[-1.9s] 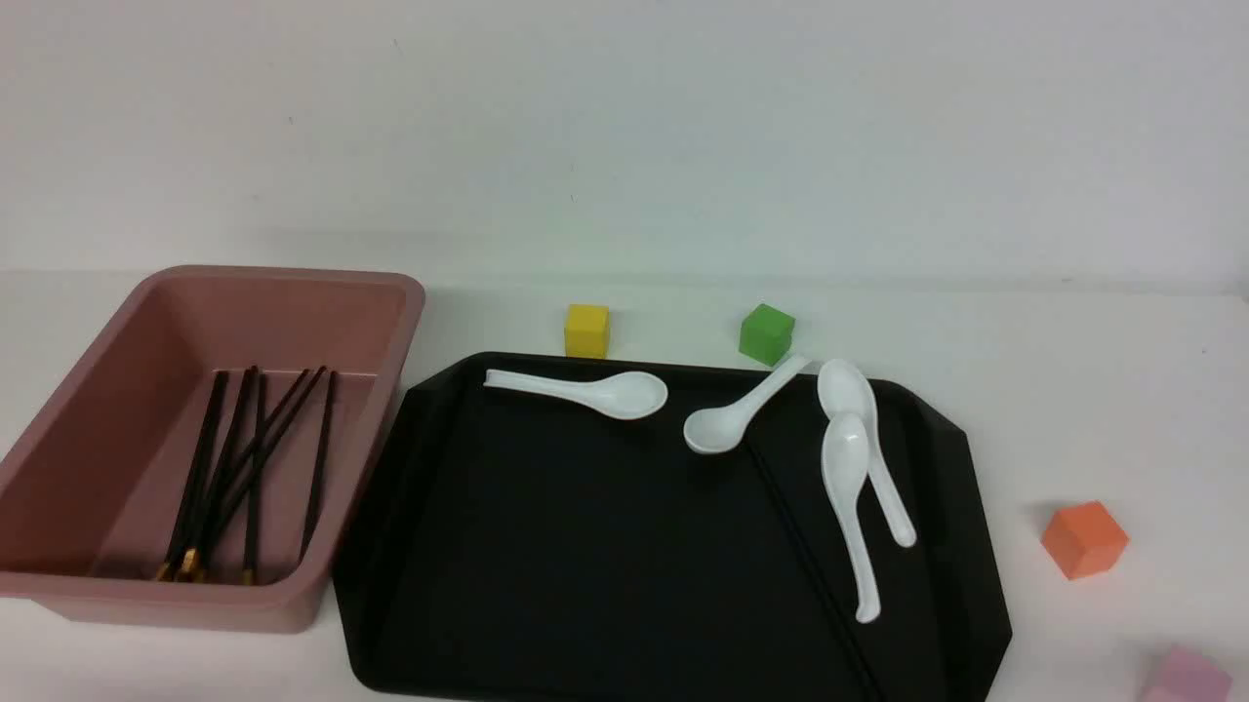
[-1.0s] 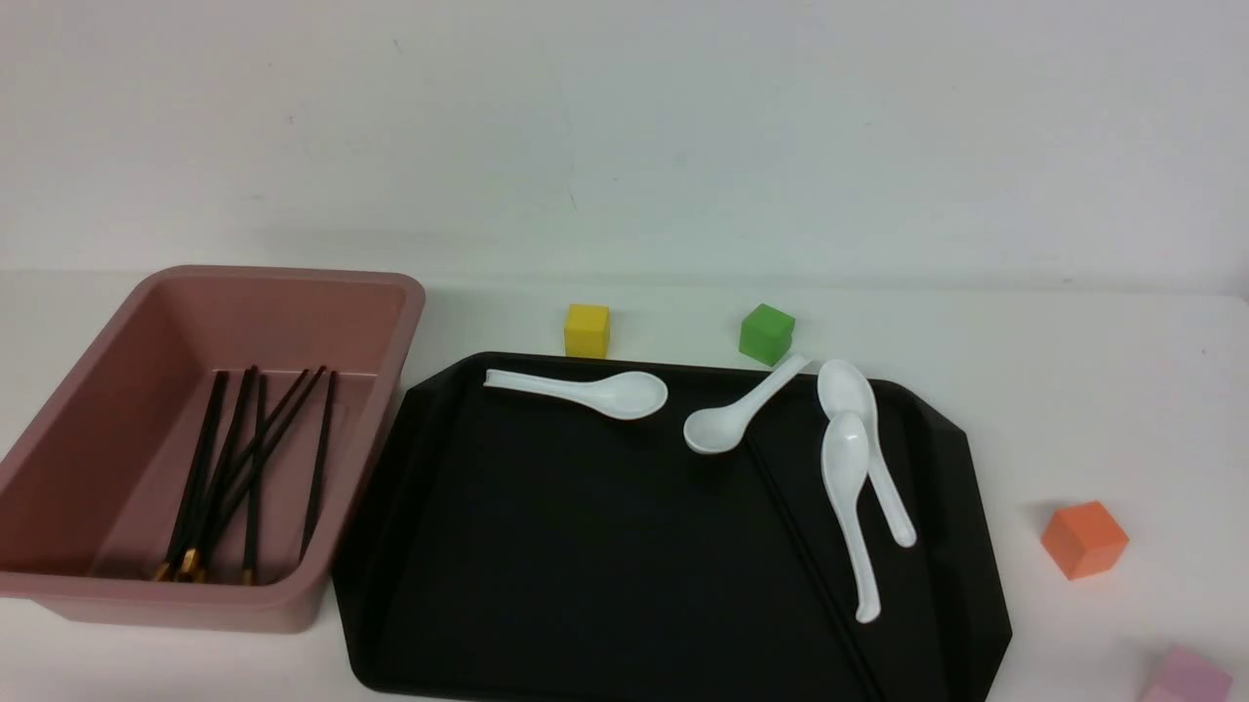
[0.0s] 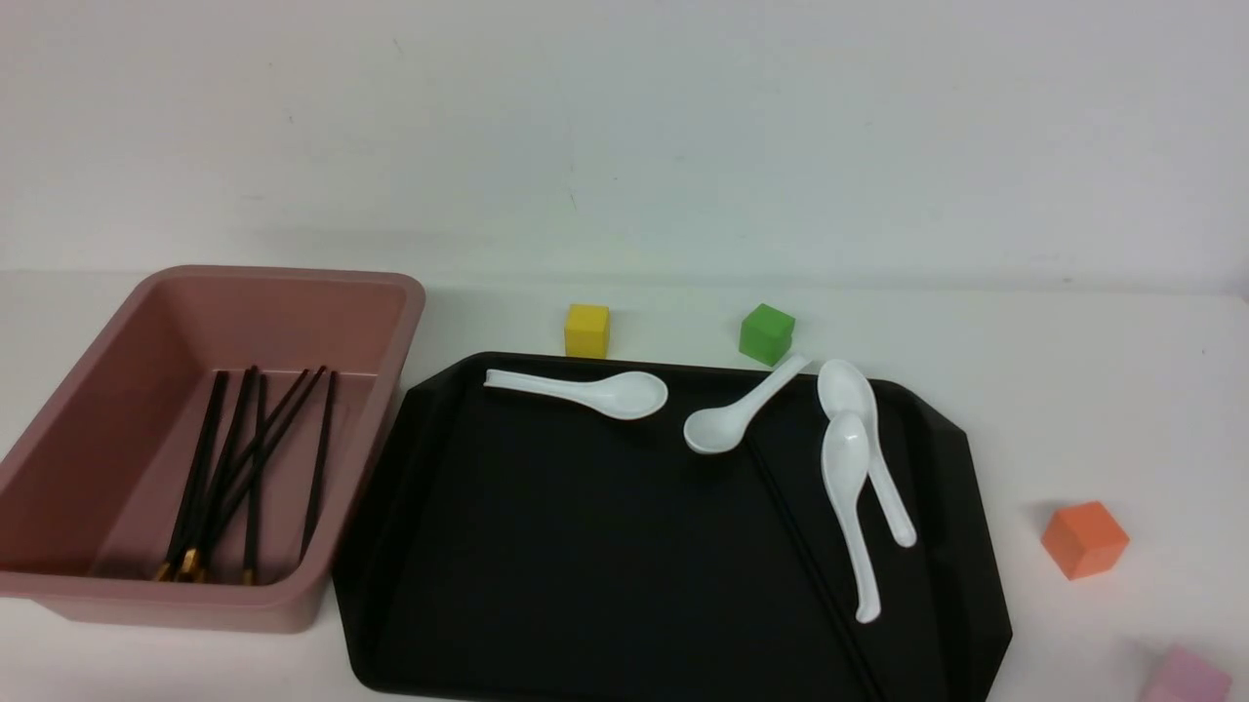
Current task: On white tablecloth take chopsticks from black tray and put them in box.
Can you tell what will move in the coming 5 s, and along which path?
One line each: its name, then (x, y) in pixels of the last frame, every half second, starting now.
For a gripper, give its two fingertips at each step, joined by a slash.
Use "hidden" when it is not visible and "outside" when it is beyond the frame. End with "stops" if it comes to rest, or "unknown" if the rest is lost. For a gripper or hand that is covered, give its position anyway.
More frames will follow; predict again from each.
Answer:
black chopstick: (810, 566) (810, 566) (810, 566) (810, 566) (810, 566) (806, 567) (802, 570) (774, 528) (557, 351) (301, 330) (235, 417)
black chopstick: (818, 566) (818, 566) (818, 566) (818, 566) (818, 566) (814, 567) (810, 570) (782, 528) (565, 350) (308, 328) (257, 429)
white soup spoon: (740, 411) (740, 411) (740, 411) (740, 411) (740, 411) (719, 409) (688, 404) (687, 403) (685, 402) (686, 403) hidden
robot's right gripper: outside outside (1022, 672)/(1026, 673) (889, 676)/(926, 669) (842, 685)/(889, 670) (836, 689)/(882, 674) (859, 682)/(878, 676) (902, 664)/(922, 657) (772, 471)/(792, 466) (271, 486)/(292, 482) (230, 491)/(270, 484)

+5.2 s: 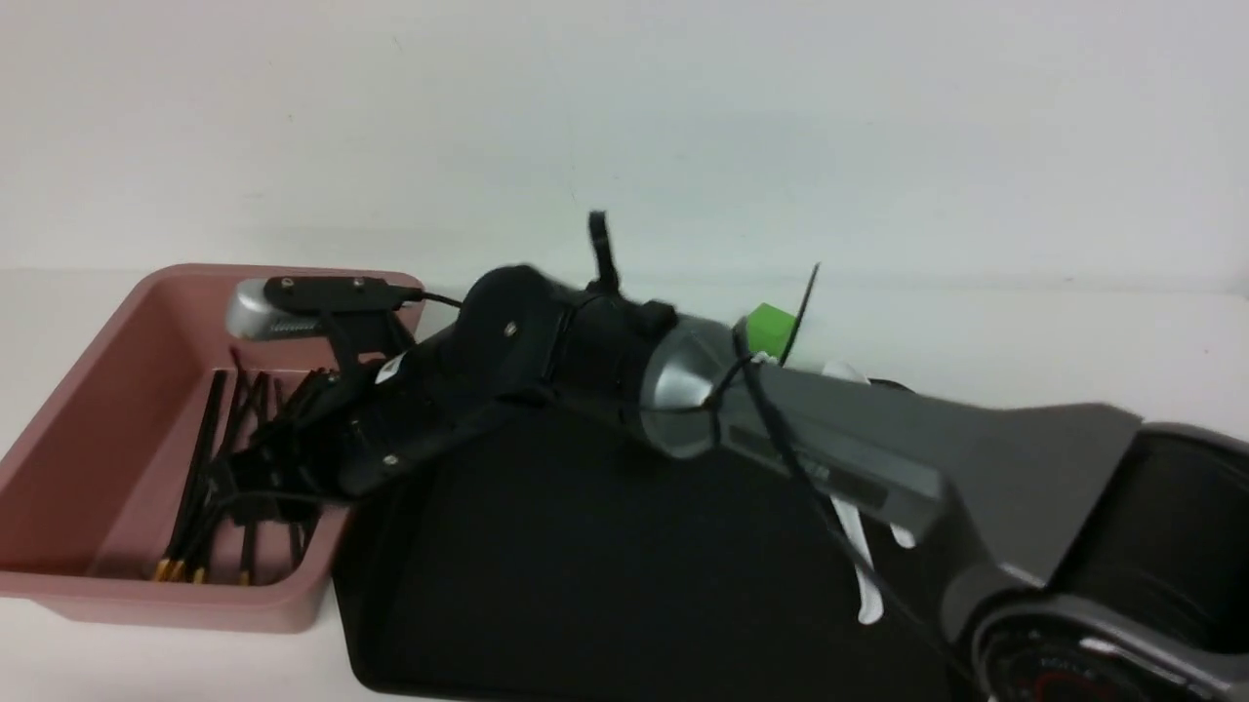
robot's right gripper: (238, 500)/(284, 489) (535, 333)/(535, 333) (977, 103)/(978, 103) outside (1193, 560)/(1196, 558) (1193, 559)/(1197, 556) (1214, 560)/(1221, 555) outside outside outside outside

